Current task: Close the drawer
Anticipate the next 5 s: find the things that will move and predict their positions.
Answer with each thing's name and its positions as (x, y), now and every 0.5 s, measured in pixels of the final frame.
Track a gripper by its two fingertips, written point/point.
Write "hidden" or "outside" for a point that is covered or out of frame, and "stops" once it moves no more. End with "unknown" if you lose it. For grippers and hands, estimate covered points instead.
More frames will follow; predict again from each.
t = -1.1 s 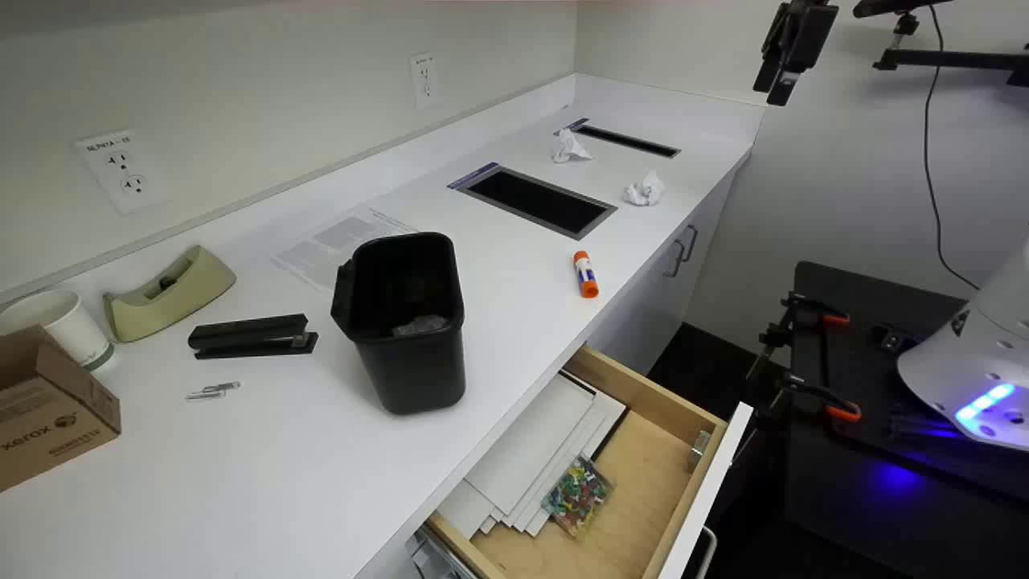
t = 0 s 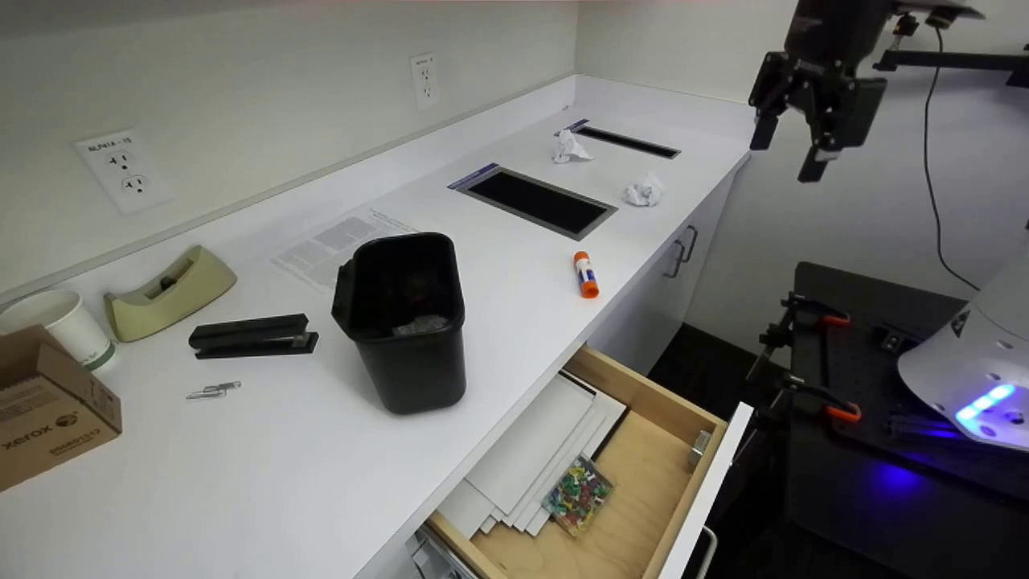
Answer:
gripper: (758, 151)/(805, 180) (808, 258)/(900, 303) (815, 268)/(912, 314) (817, 355)/(932, 402) (865, 474)/(982, 501) (894, 500)/(973, 507) (932, 560)/(943, 554) (896, 560)/(896, 560) (850, 542)/(850, 541) (793, 552)/(793, 552) (739, 567)/(739, 566)

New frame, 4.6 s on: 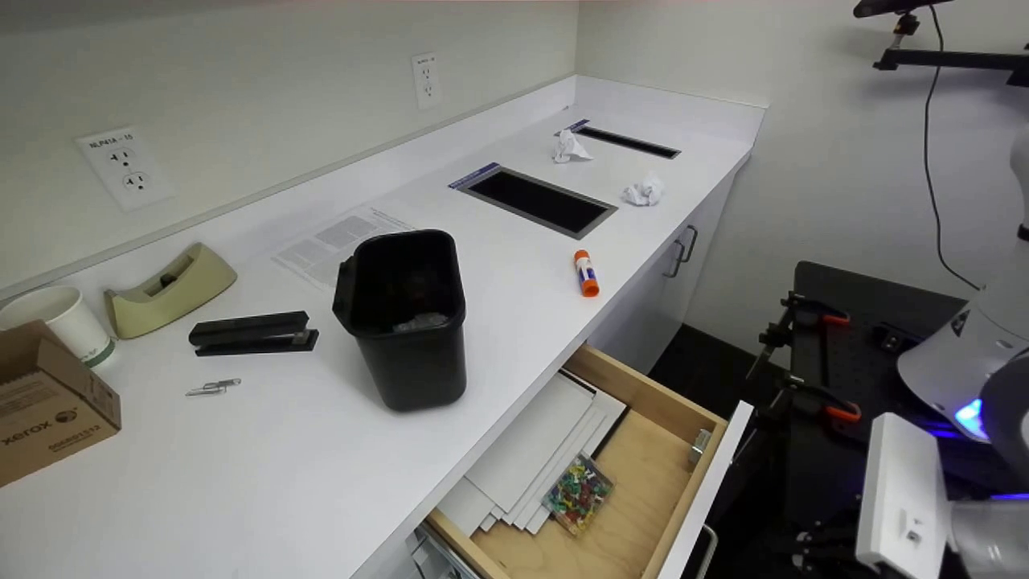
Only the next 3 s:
white-fronted wooden drawer: (576, 486) (572, 483) (558, 475) (512, 449) (466, 423) (441, 409) (441, 409)
gripper: (783, 556)/(783, 555) (728, 568)/(728, 567) (683, 545)/(683, 544) (633, 497)/(634, 496) (587, 432)/(588, 432) (572, 405)/(572, 404) (655, 407)/(655, 407)

